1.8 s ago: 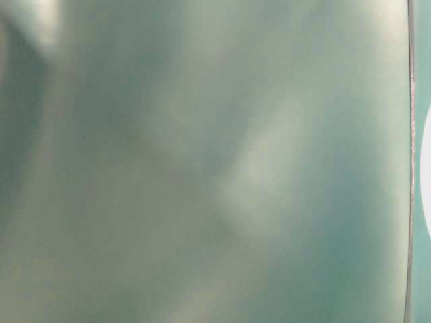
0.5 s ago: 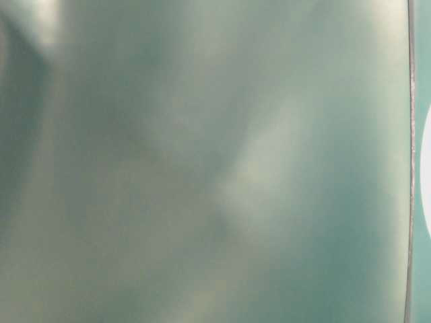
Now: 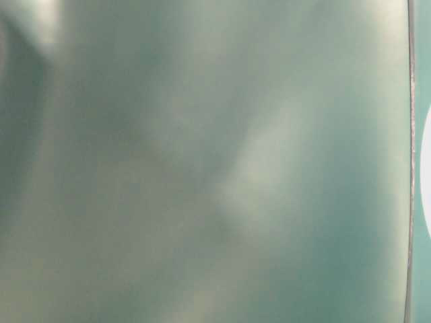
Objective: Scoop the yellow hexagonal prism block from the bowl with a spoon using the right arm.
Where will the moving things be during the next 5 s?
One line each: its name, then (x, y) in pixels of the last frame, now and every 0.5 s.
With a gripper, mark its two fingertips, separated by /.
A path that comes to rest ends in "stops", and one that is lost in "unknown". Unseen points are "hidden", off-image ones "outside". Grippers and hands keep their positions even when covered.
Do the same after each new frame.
red plastic spoon: hidden hidden hidden hidden hidden hidden (413, 94) (401, 105) (414, 102) hidden (395, 69)
black robot gripper: outside outside outside outside outside outside outside (371, 65)/(366, 72) (403, 83)/(400, 89) (430, 82)/(428, 88) outside

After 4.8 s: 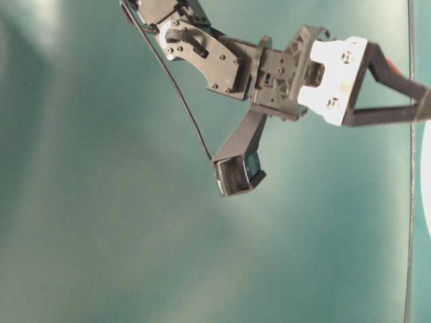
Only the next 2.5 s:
red plastic spoon: (395, 69) hidden hidden (420, 176) (372, 170) (293, 159)
yellow hexagonal prism block: hidden hidden hidden (424, 221) (372, 208) (287, 187)
black robot gripper: outside (430, 158)/(429, 164) (430, 152)/(428, 158) (414, 143)/(409, 150) (358, 128)/(350, 134) (283, 108)/(274, 114)

